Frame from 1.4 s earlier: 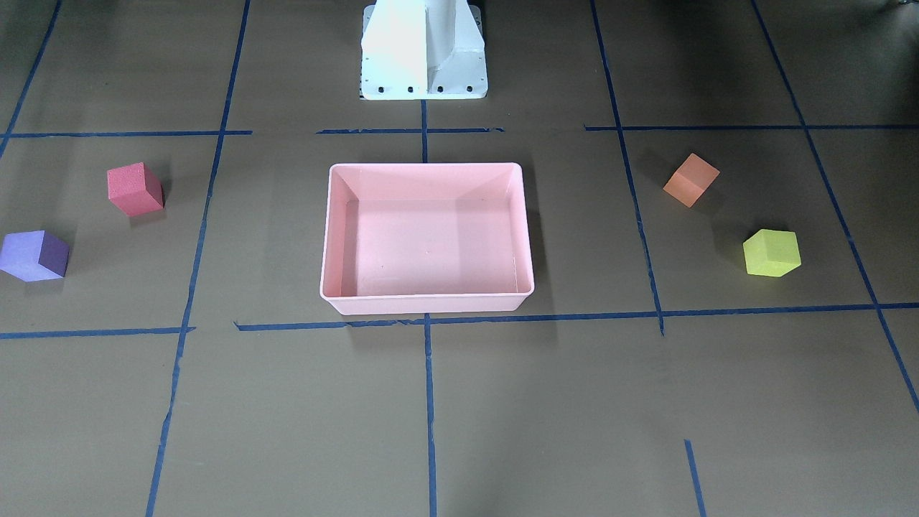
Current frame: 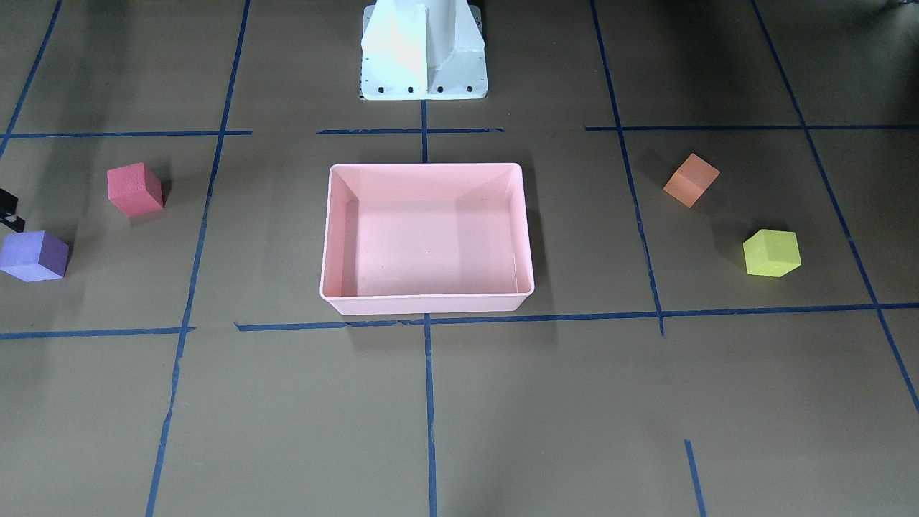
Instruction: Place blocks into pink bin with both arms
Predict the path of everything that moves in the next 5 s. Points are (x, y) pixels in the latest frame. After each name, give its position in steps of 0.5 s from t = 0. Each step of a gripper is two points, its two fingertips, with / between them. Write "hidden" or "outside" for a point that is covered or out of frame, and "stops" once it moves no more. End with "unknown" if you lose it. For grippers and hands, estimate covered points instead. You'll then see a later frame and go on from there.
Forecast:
purple block: (34, 256) (38, 260) (41, 264) (78, 259) (197, 232) (317, 204) (388, 196) (422, 204) (438, 207) stops
robot's left gripper: outside outside outside outside outside outside (918, 190)/(860, 171) (868, 203)/(815, 189) (832, 239)/(783, 232) (807, 249)/(760, 244) (796, 255)/(750, 251)
robot's right gripper: (21, 228)/outside (47, 237)/outside (59, 249)/(18, 256) (83, 262)/(47, 270) (196, 253)/(157, 257) (350, 204)/(313, 201) (420, 186)/(377, 181) (405, 195)/(349, 192) (372, 201)/(314, 200) (363, 203)/(306, 201) (358, 205)/(301, 203)

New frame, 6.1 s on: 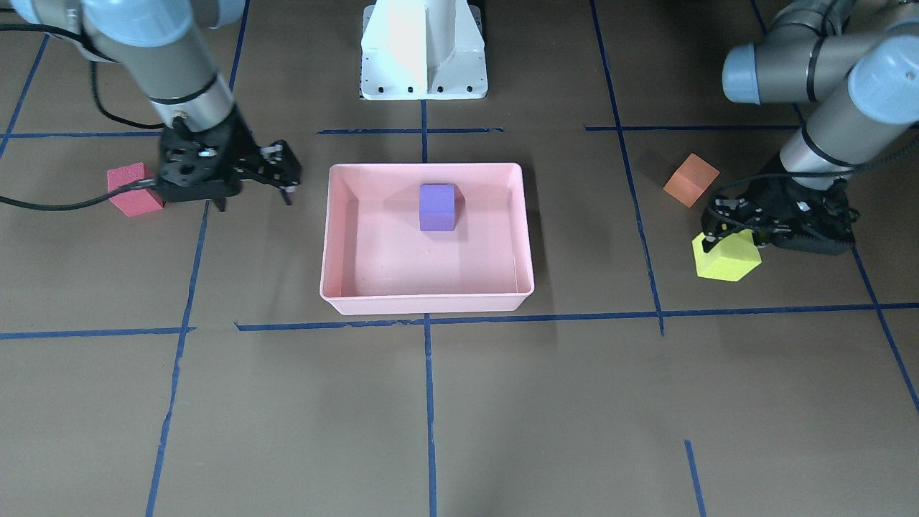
yellow block: (727, 254) (615, 232) (518, 236) (453, 243) (463, 252) stops
red block: (135, 190) (135, 190) (135, 190) (135, 190) (135, 190) (139, 188) (143, 187) (183, 187) (252, 187) (314, 194) (369, 209)
robot's left gripper: (738, 257)/(706, 253) (629, 235)/(596, 234) (513, 218)/(481, 219) (505, 217)/(450, 219) (505, 216)/(450, 218) (509, 216)/(455, 219) (512, 216)/(458, 218) (548, 208)/(494, 202) (634, 204)/(581, 189) (705, 195)/(654, 177) (732, 182)/(684, 162)
robot's right gripper: (287, 200)/(226, 206) (182, 187)/(117, 198) (131, 180)/(69, 195) (119, 193)/(62, 207) (147, 191)/(94, 201) (155, 182)/(106, 191) (159, 181)/(125, 188) (182, 183)/(149, 191) (261, 186)/(225, 190) (359, 182)/(323, 180) (402, 183)/(349, 176)

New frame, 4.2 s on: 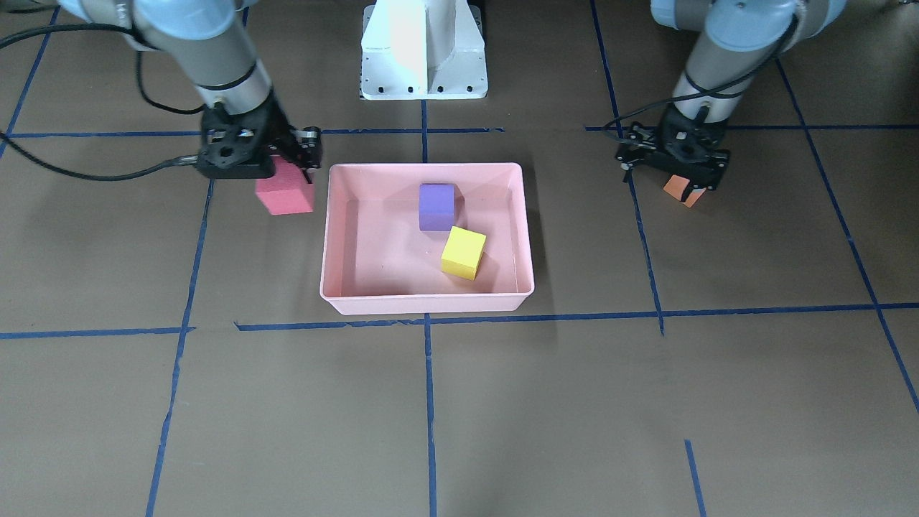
red block: (284, 187) (340, 202) (396, 216) stops
orange block: (691, 180) (691, 180) (691, 180) (691, 180) (691, 180) (693, 183) (695, 186) (691, 184) (671, 183) (586, 195) (501, 206)
robot's left gripper: (675, 202)/(622, 185) (723, 187)/(673, 168) (735, 180)/(688, 158) (736, 184)/(690, 161) (731, 190)/(687, 168) (720, 196)/(677, 174) (711, 198)/(670, 175) (698, 191)/(668, 172) (698, 191)/(670, 176) (658, 196)/(624, 186) (548, 199)/(512, 195)
robot's right gripper: (306, 180)/(270, 180) (389, 184)/(351, 180) (402, 182)/(347, 176) (396, 182)/(342, 175) (389, 182)/(335, 175) (386, 183)/(332, 176) (384, 183)/(330, 176) (385, 181)/(331, 174) (368, 178)/(311, 175) (285, 178)/(224, 183) (152, 186)/(84, 200)

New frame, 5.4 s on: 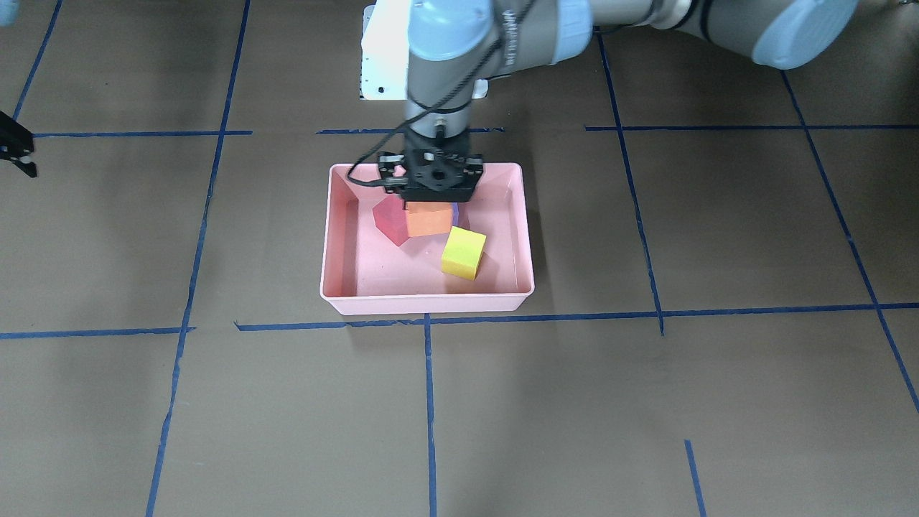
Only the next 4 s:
orange block: (429, 215) (410, 236) (390, 256) (370, 276) stops
robot's left gripper: (447, 214)/(410, 214) (462, 217)/(404, 213) (633, 234)/(575, 221) (856, 223)/(793, 204) outside/(905, 153) outside/(914, 134) stops
robot's right gripper: (35, 173)/outside outside outside outside outside stops

